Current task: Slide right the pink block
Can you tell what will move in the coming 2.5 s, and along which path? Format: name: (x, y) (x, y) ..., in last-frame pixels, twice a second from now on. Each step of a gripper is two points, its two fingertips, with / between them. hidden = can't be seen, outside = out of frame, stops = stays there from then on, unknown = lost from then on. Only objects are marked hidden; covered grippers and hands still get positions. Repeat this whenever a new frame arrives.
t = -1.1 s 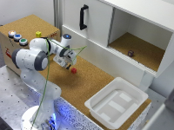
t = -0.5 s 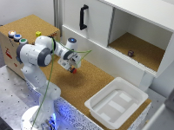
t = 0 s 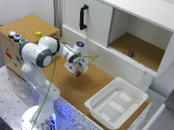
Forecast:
pink-red block: (78, 73) (81, 76) (81, 76) (82, 77) (86, 78) (91, 80)
gripper: (78, 68)/(78, 68) (83, 71)/(83, 71) (80, 69)/(80, 69) (79, 71)/(79, 71) (85, 74)/(85, 74) (92, 77)/(92, 77)

